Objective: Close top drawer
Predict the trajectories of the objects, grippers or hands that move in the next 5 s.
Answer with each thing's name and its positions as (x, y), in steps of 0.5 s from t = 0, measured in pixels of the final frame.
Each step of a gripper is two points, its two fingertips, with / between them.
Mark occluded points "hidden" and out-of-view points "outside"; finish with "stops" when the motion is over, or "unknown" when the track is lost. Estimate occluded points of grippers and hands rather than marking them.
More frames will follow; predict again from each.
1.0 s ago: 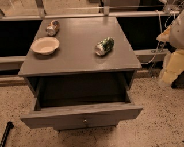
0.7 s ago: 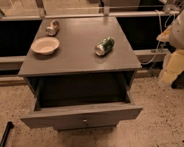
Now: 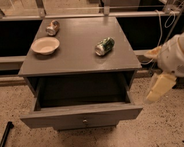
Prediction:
gray wooden top drawer: (82, 97) (82, 97) (82, 97) (82, 97) (82, 97) (82, 97) (82, 97) (82, 97) (82, 94) (82, 91) (82, 86)
robot gripper with yellow fingers: (144, 55)/(146, 102) (141, 64)/(142, 111) (130, 74)/(135, 119) (120, 98)/(120, 124) (114, 113)/(114, 127) (111, 124)/(111, 129) (108, 129)/(108, 131) (105, 124)/(105, 126) (104, 120)/(104, 122) (102, 114)/(102, 117) (101, 110)/(101, 112)

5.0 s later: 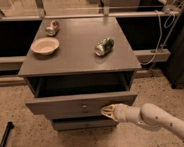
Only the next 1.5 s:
gray wooden top drawer: (82, 86) (82, 84) (82, 81) (82, 79)
robot gripper with yellow fingers: (101, 110)/(101, 112) (97, 106)/(98, 108) (94, 102)/(95, 104) (92, 99)/(92, 101)

